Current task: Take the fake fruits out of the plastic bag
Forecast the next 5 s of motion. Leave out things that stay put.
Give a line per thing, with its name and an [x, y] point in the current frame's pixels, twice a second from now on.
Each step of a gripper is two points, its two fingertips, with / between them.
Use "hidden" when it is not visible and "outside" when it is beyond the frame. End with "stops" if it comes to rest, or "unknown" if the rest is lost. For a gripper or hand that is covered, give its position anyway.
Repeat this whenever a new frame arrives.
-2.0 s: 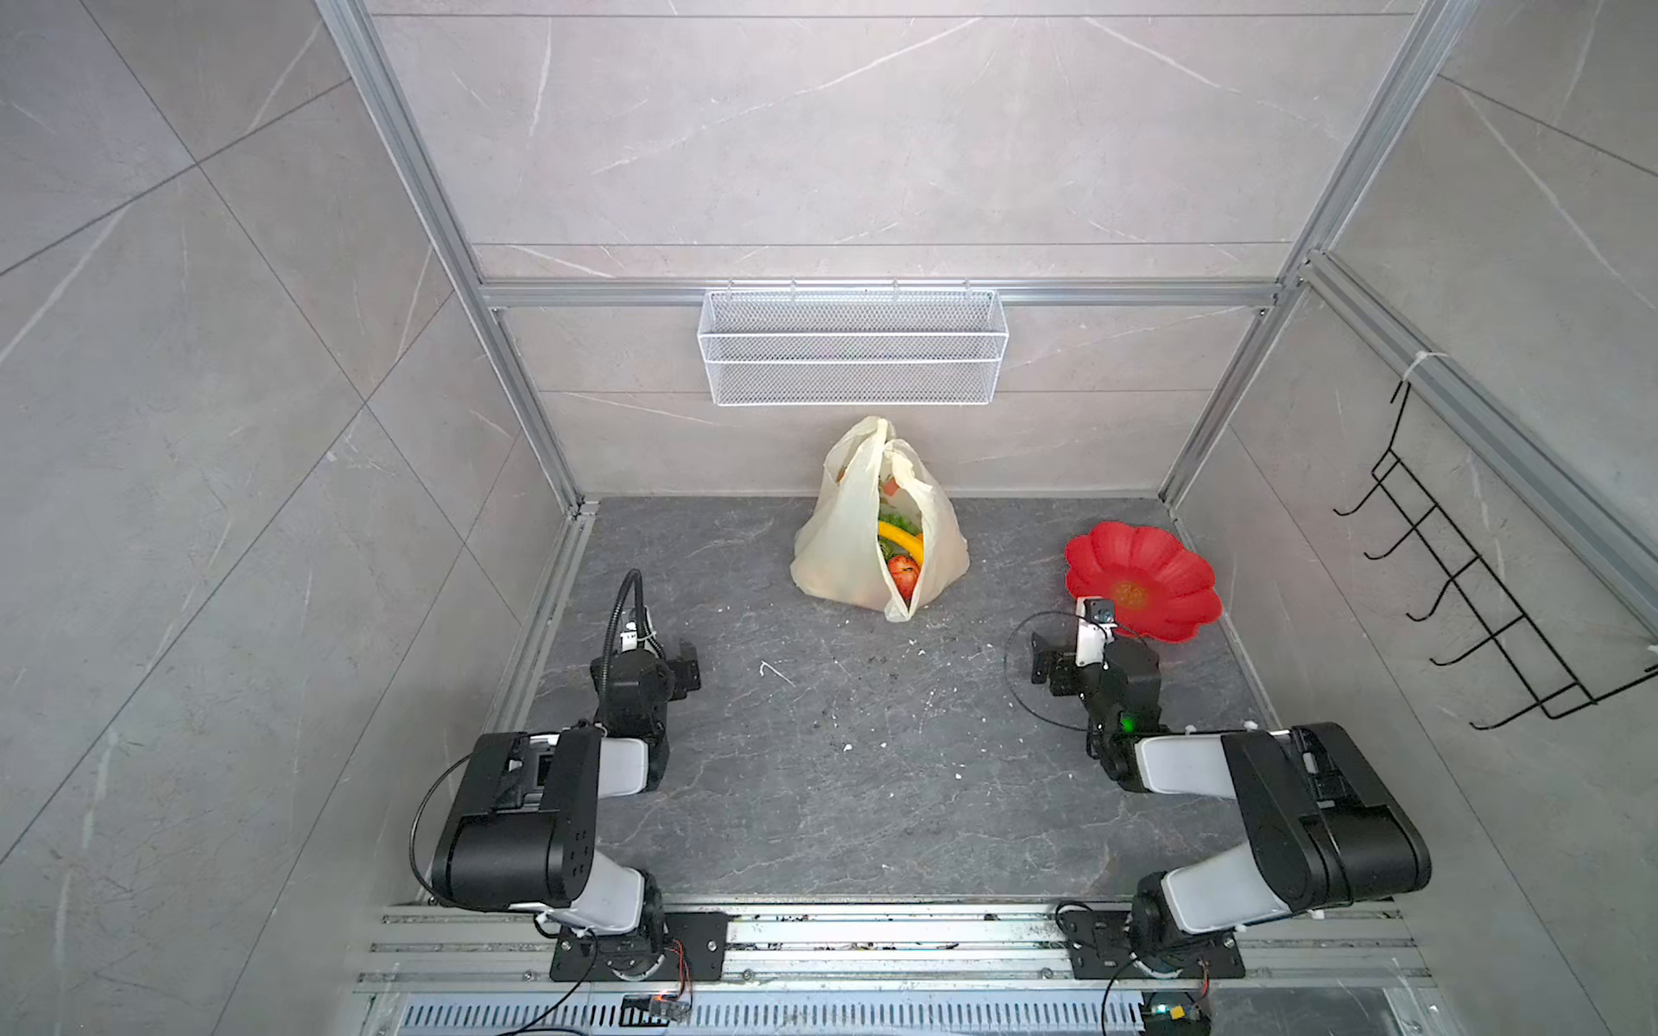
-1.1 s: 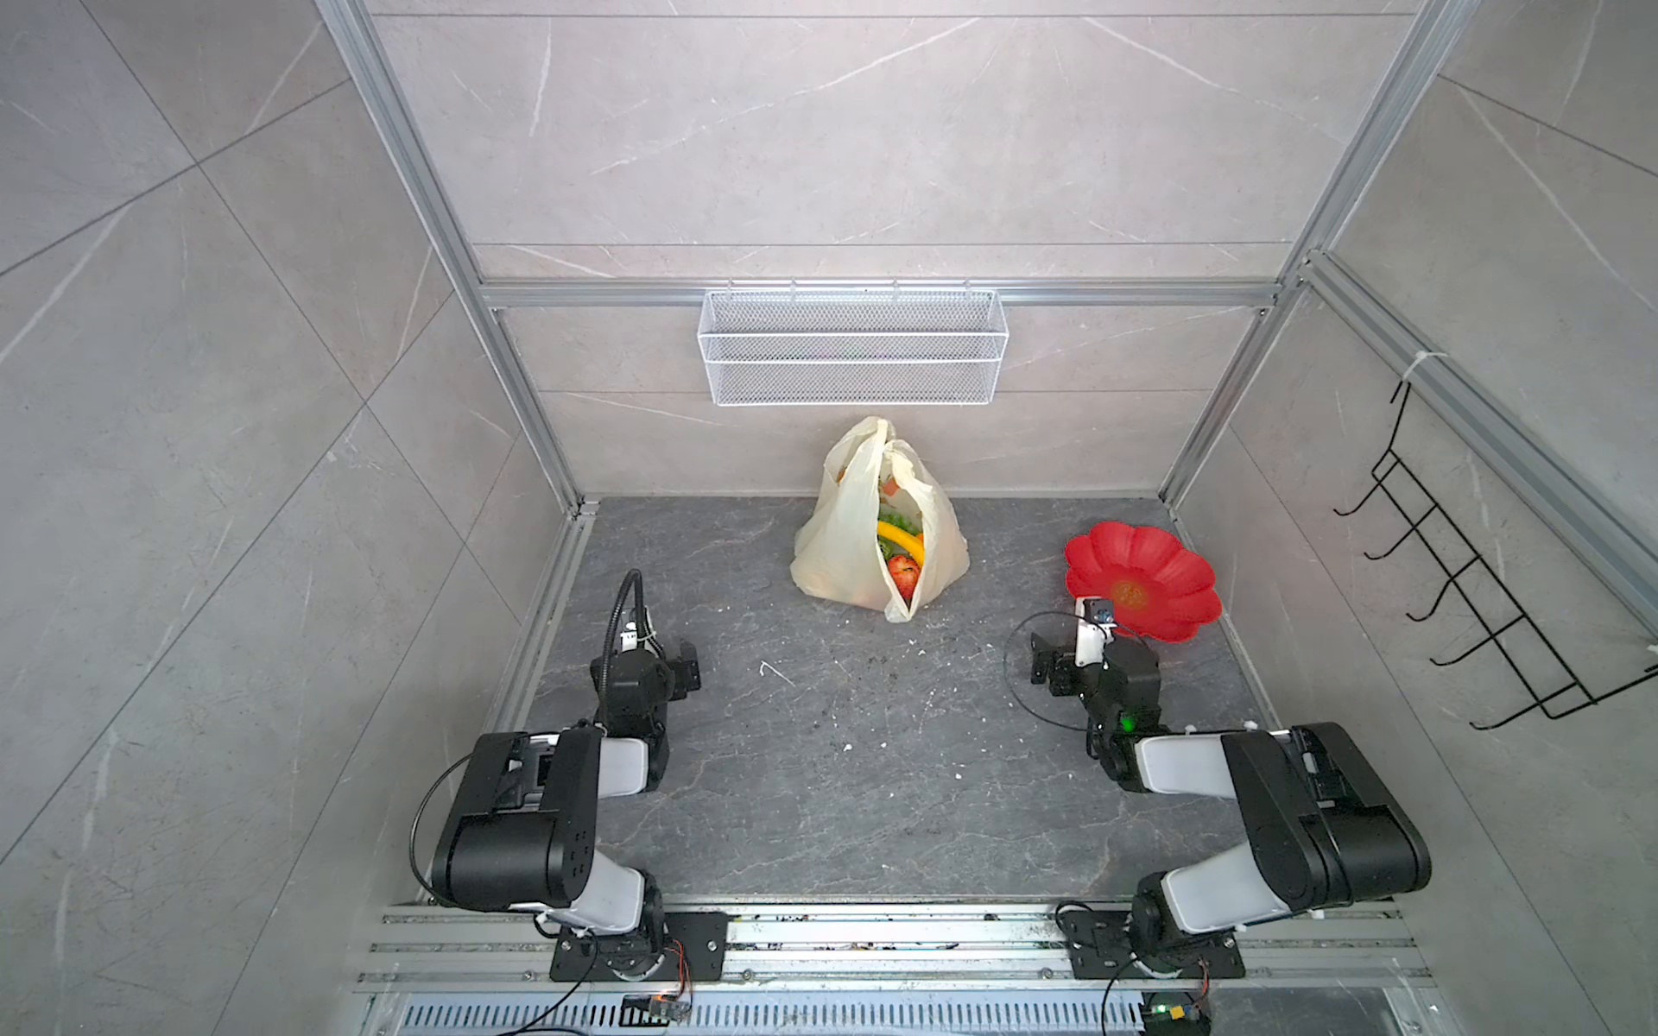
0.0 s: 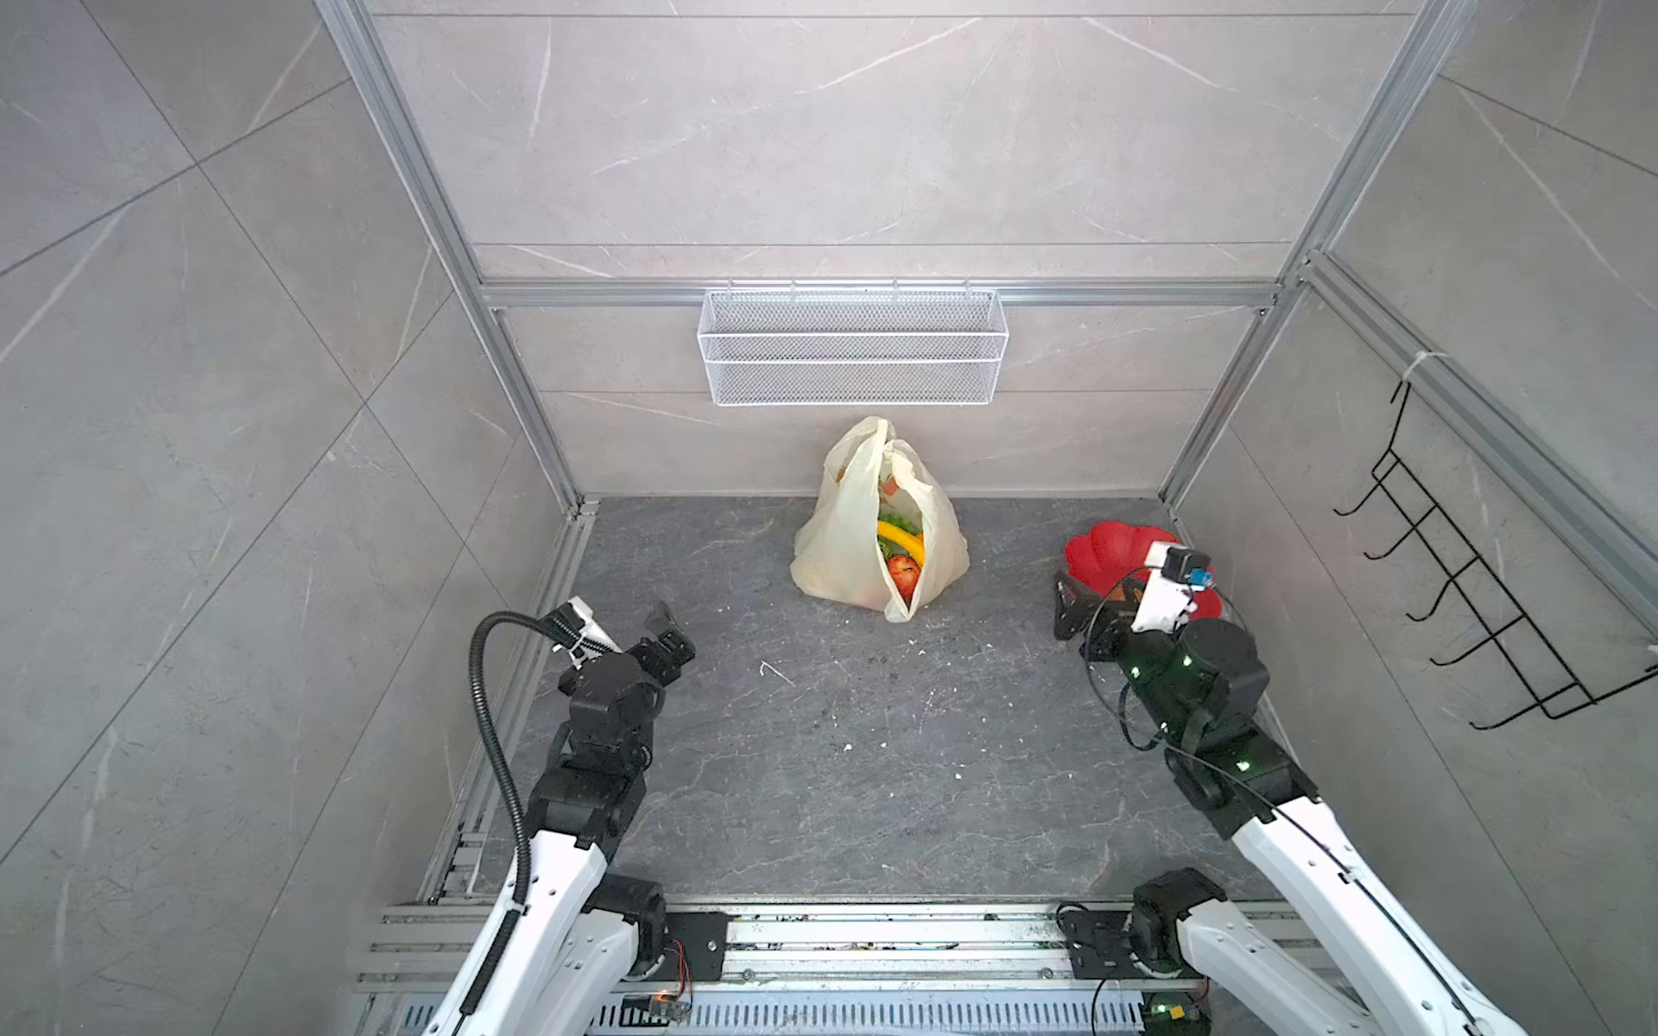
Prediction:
cream plastic bag: [878, 526] [878, 526] [878, 526] [870, 524] [822, 551] [752, 598] [796, 617] [816, 620] stops
yellow banana: [901, 541] [901, 541] [901, 541] [886, 533] hidden [775, 590] [796, 601] [803, 603] stops
red apple: [901, 572] [901, 572] [901, 572] hidden hidden hidden [809, 629] stops
bumpy green fruit: hidden hidden hidden [873, 552] [847, 559] [760, 608] [765, 622] [770, 624] [771, 625] [772, 627] hidden
left gripper: [655, 614]/[687, 637] [798, 580]/[803, 616] [886, 518]/[886, 544] [821, 520]/[821, 533] [743, 570]/[744, 580] [684, 644]/[690, 651] [754, 671]/[759, 679] [749, 678]/[756, 689] [715, 636]/[728, 666] [680, 594]/[700, 642] [809, 585]/[810, 624]
right gripper: [1057, 616]/[1073, 585] [1005, 616]/[1008, 580] [922, 570]/[922, 544] [916, 540]/[916, 527] [876, 548]/[876, 538] [834, 581]/[835, 571] [892, 618]/[894, 610] [924, 628]/[927, 620] [920, 632]/[922, 623] stops

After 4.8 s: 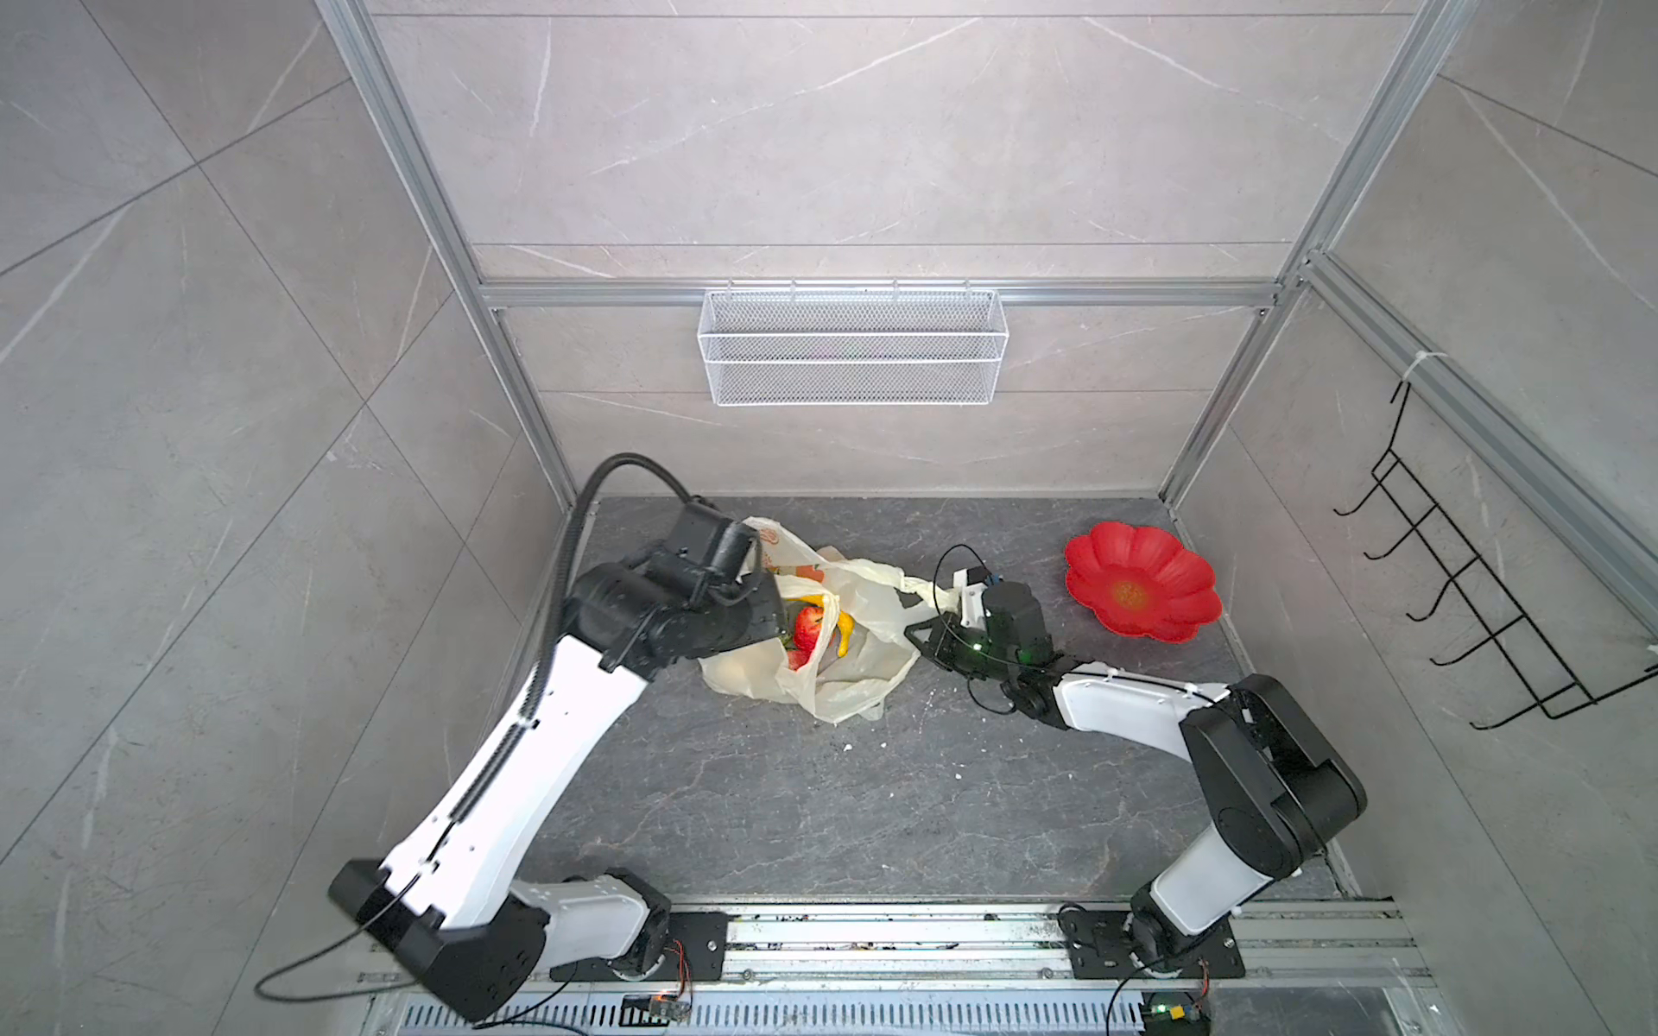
red strawberry: [795, 658] [795, 653] [795, 653] [800, 657] hidden hidden [798, 671] [817, 674] [835, 674] stops
left gripper: [780, 591]/[782, 632] [868, 575]/[865, 609] [889, 591]/[878, 614] [788, 618]/[784, 632] [772, 619]/[769, 630] [760, 622]/[758, 632] [753, 686]/[756, 696] [793, 717]/[798, 727] [832, 718]/[838, 729] [835, 722]/[841, 732] [800, 718]/[807, 737]
right gripper: [909, 637]/[912, 627] [904, 635]/[907, 624] [907, 632]/[909, 622] [909, 632]/[912, 622] [893, 642]/[896, 632] [888, 645]/[891, 634] [908, 607]/[911, 596] [918, 612]/[924, 600] [885, 642]/[893, 628] [881, 668]/[884, 657] [893, 685]/[894, 674]

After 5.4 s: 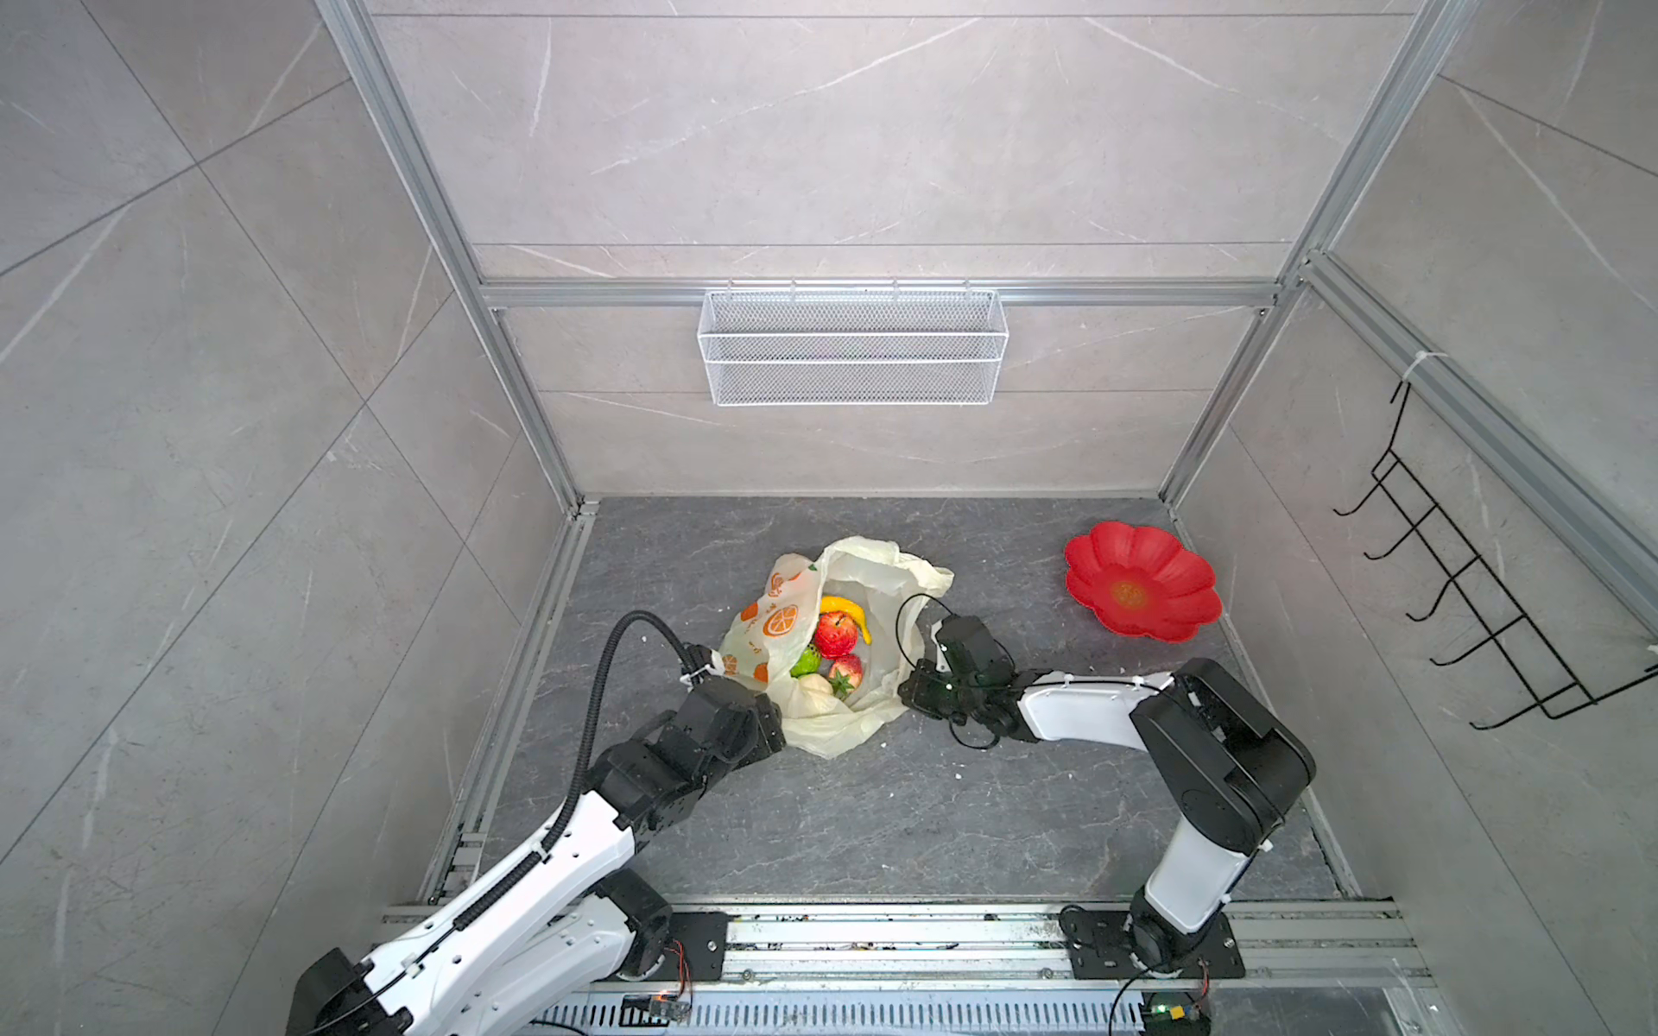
cream plastic bag: [829, 645] [826, 650] [817, 647] [807, 657] [803, 662] [805, 657] [781, 633] [774, 642] [789, 665] stops
beige round fruit: [811, 692] [813, 702] [812, 696] [808, 692] [805, 692] [802, 692] [800, 692] [777, 697] stops
yellow banana: [834, 611] [837, 614] [833, 614] [828, 615] [823, 619] [818, 619] [793, 609] [783, 609] [801, 621] stops
red apple: [834, 635] hidden hidden [834, 638] [833, 641] [834, 641] [815, 629] [797, 627] stops
red strawberry: [845, 673] hidden [846, 681] [841, 679] [839, 679] [838, 678] [837, 676] [803, 668] stops
bumpy green fruit: [806, 663] hidden hidden [797, 660] [795, 658] [794, 657] [793, 655] [769, 663] stops
left gripper: [772, 715]/[780, 741] [858, 645]/[858, 676] [846, 636]/[837, 655] [777, 643]/[772, 656] [769, 658]/[763, 670] [766, 664]/[761, 675] [724, 645]/[724, 657] [727, 685]/[729, 696] [751, 730]/[753, 741] stops
right gripper: [901, 697]/[901, 686] [886, 692]/[886, 681] [887, 688]/[887, 678] [883, 695]/[883, 685] [882, 699]/[882, 689] [881, 697]/[881, 687] [845, 664]/[845, 654] [840, 672]/[840, 661] [863, 687]/[863, 672] [924, 660]/[924, 634] [1055, 620]/[1063, 595]

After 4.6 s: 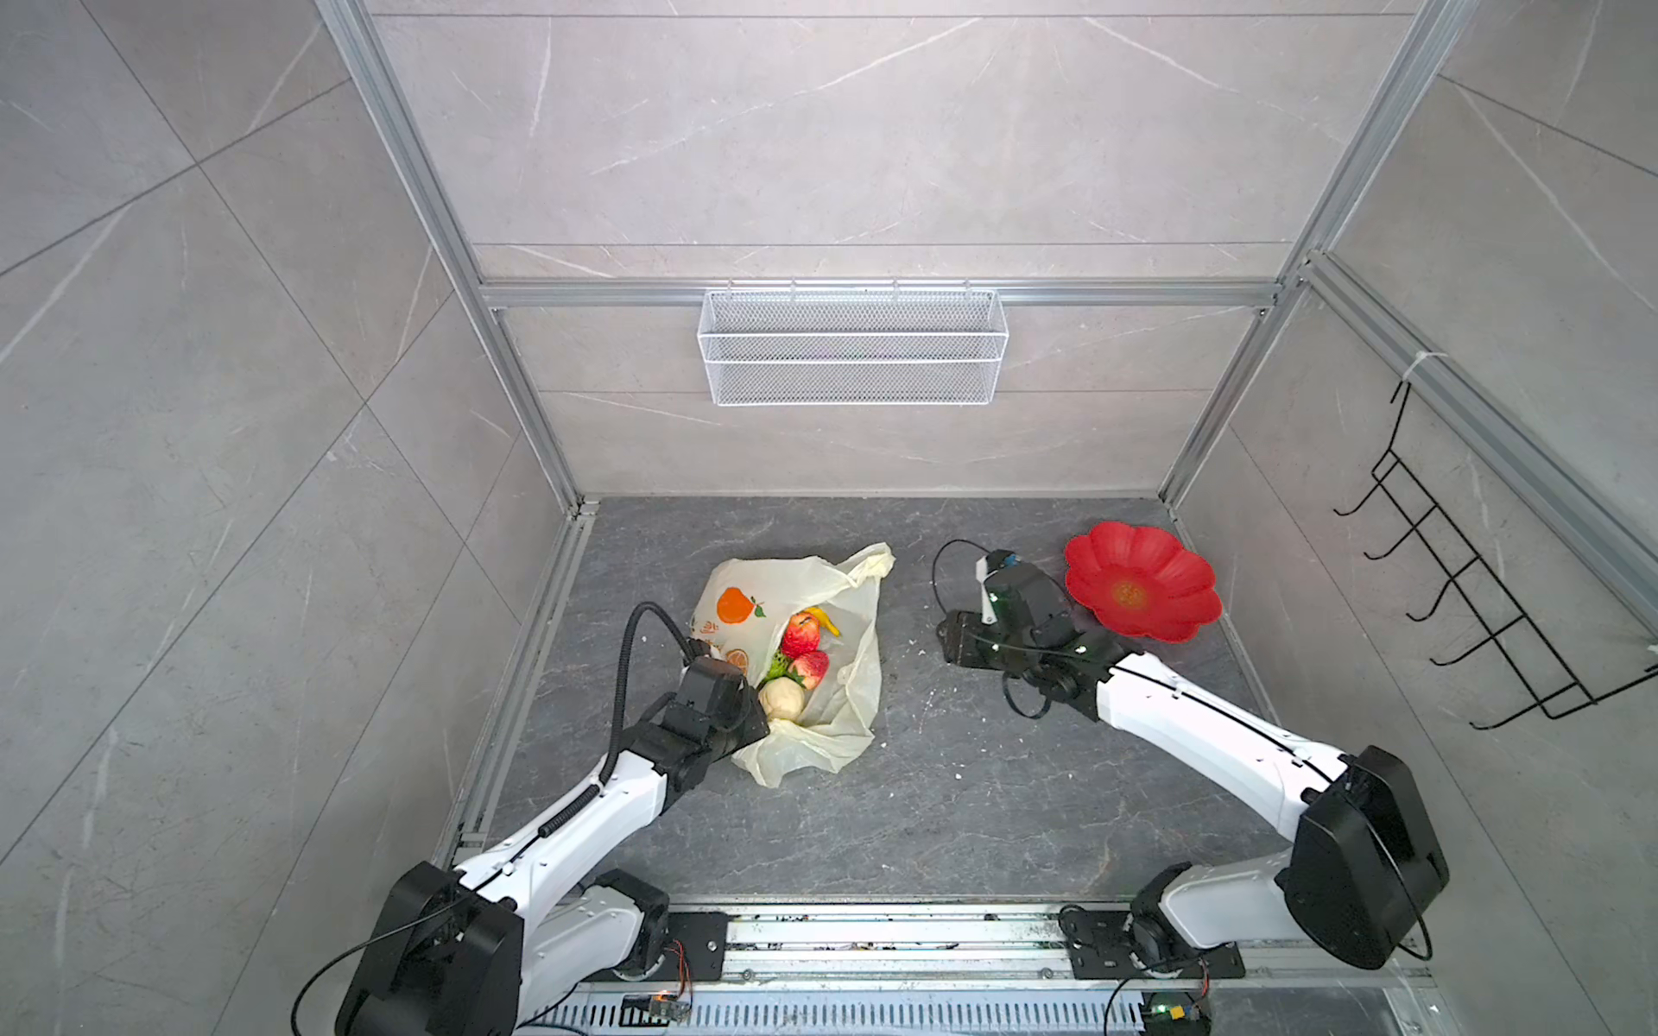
red flower-shaped bowl: [1140, 580] [1140, 580] [1140, 580] [1138, 580] [1108, 583] [1035, 611] [978, 660] [961, 685] stops
right gripper: [943, 653]/[943, 624] [1083, 611]/[1093, 588] [1120, 635]/[1126, 610] [1128, 635]/[1132, 615] [1112, 636]/[1116, 622] [1066, 666]/[1071, 653] [1027, 717]/[1032, 704] [1014, 743]/[1020, 729] [1018, 737]/[1026, 716] [937, 717]/[940, 688] [823, 720]/[822, 689]

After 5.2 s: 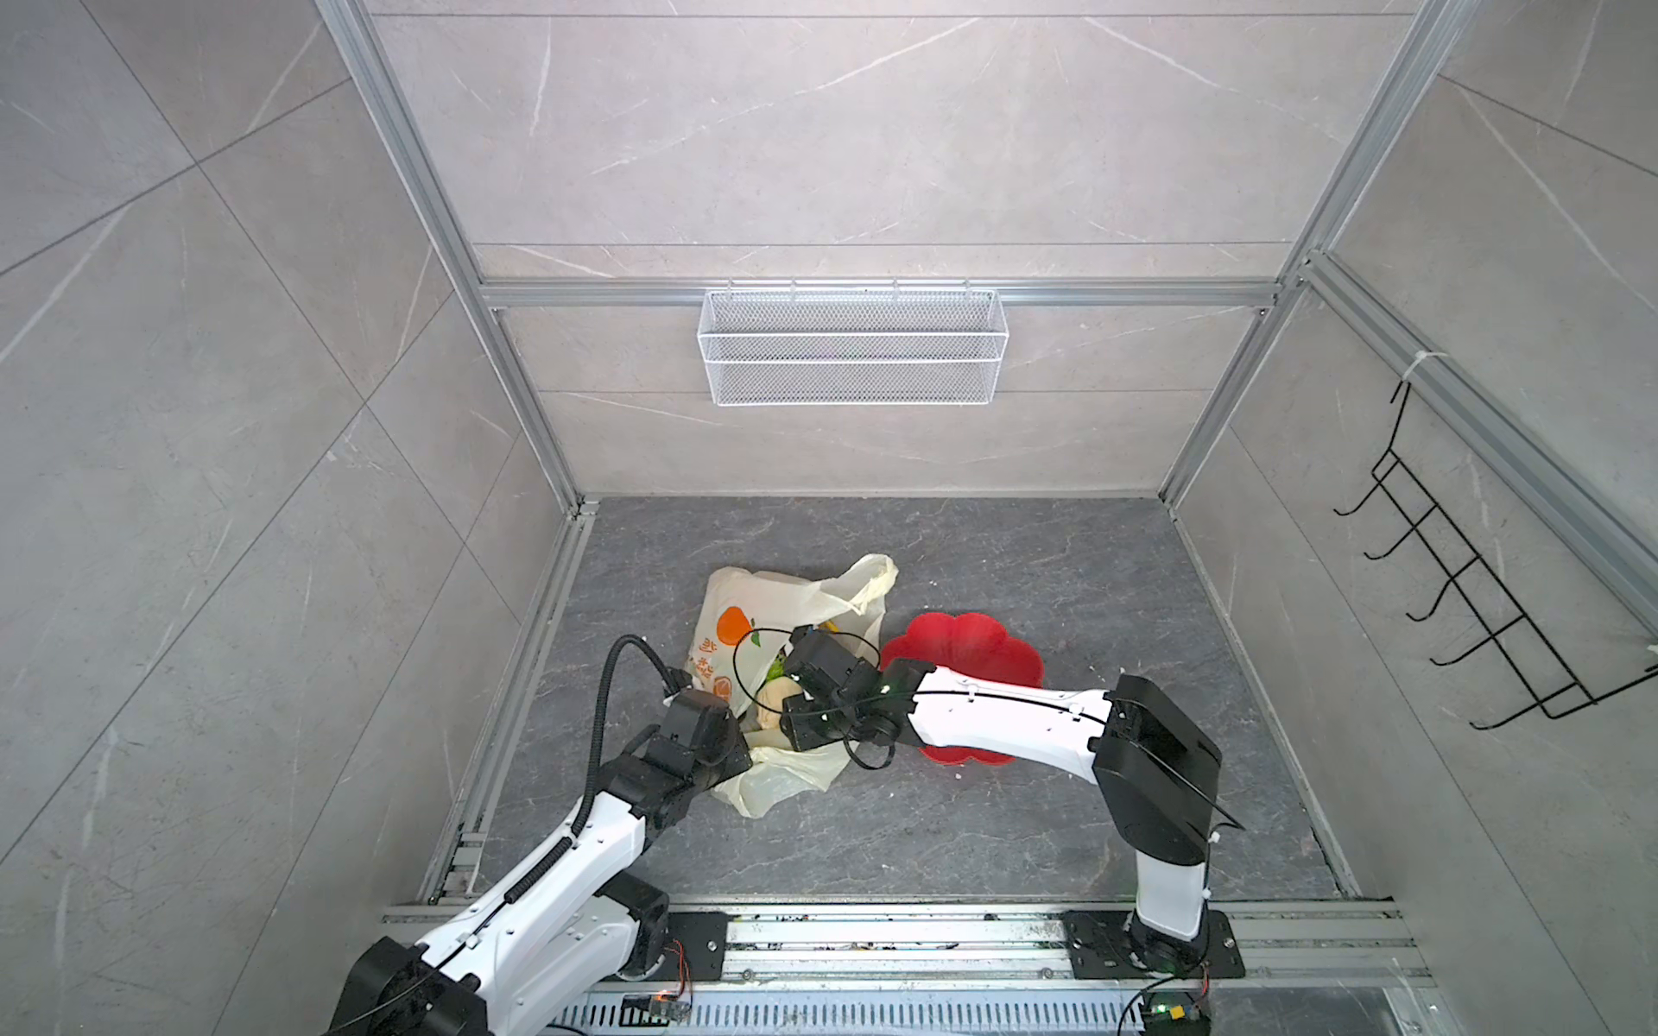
beige round fruit: [777, 699] hidden hidden hidden hidden hidden hidden hidden hidden hidden [988, 722]
right gripper: [785, 728]/[782, 697] [772, 728]/[769, 695] [759, 728]/[756, 694] [750, 723]/[749, 690] [742, 717]/[743, 685] [733, 712]/[736, 681] [798, 718]/[810, 691] [863, 723]/[884, 702] [924, 726]/[955, 709] [964, 720]/[1003, 709] [967, 730]/[1006, 719]

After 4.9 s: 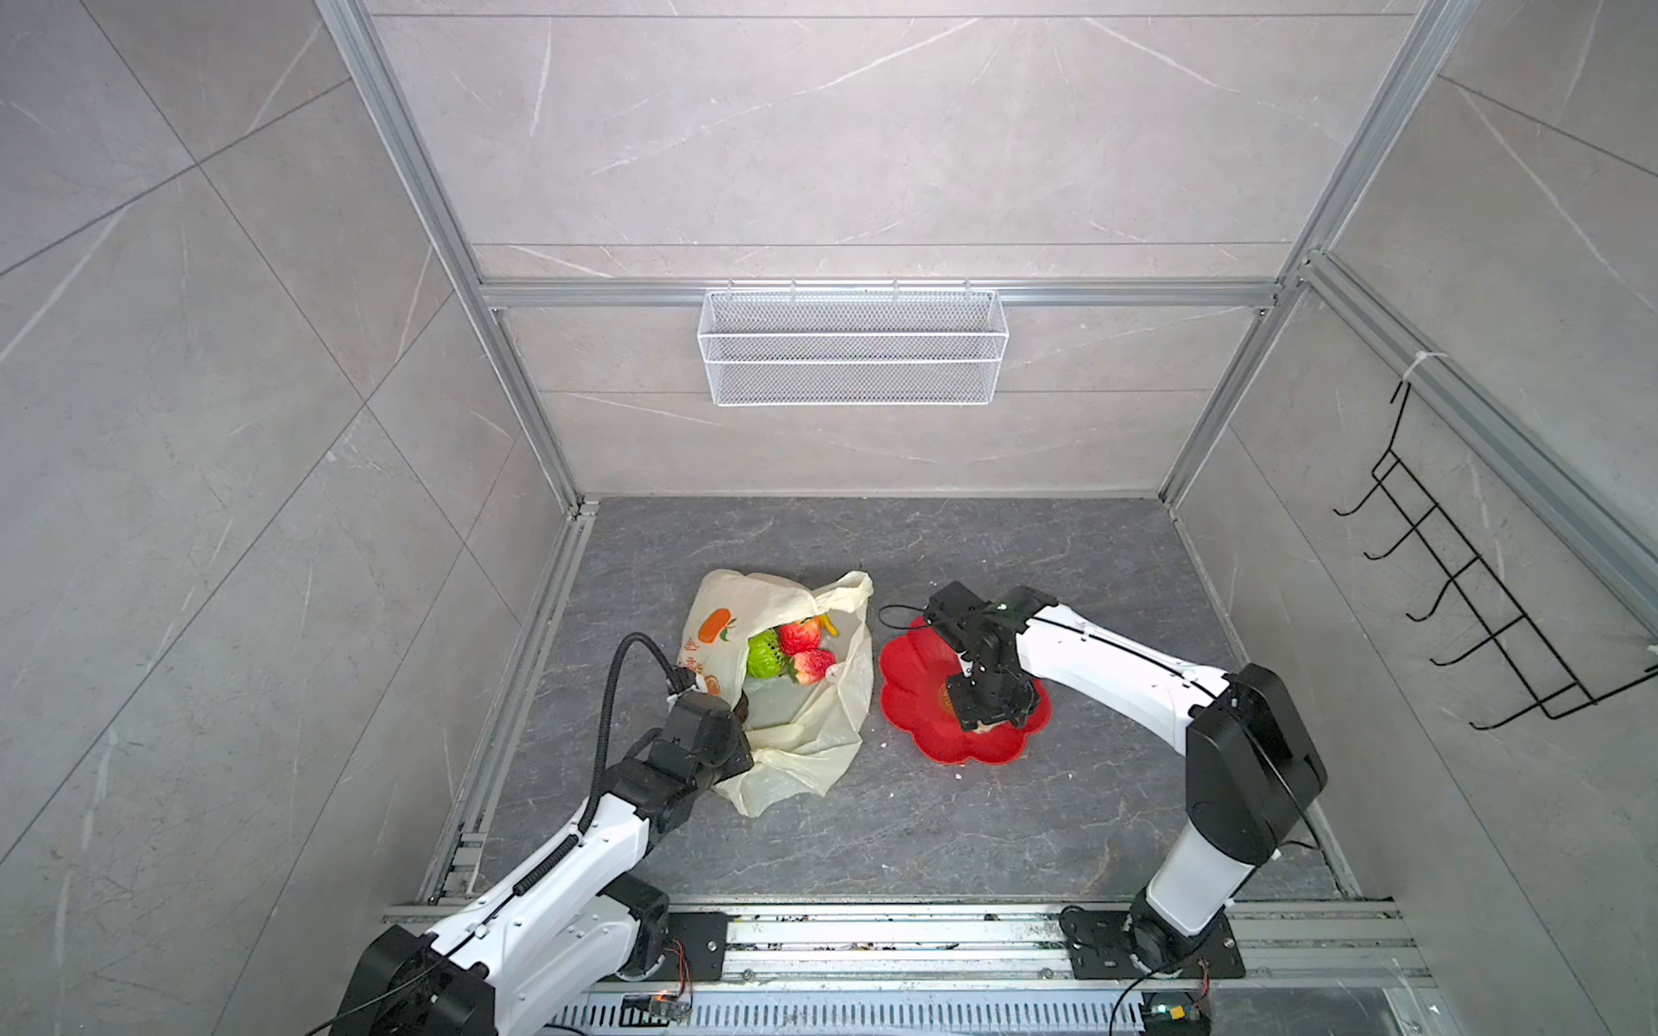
right gripper: [966, 728]/[1005, 717] [971, 738]/[1010, 725] [970, 738]/[1016, 725] [957, 737]/[1002, 721] [895, 732]/[910, 702] [818, 723]/[817, 688] [759, 697]/[769, 668] [734, 681]/[753, 657] [729, 677]/[750, 654] [728, 676]/[749, 653] [728, 689]/[751, 668]

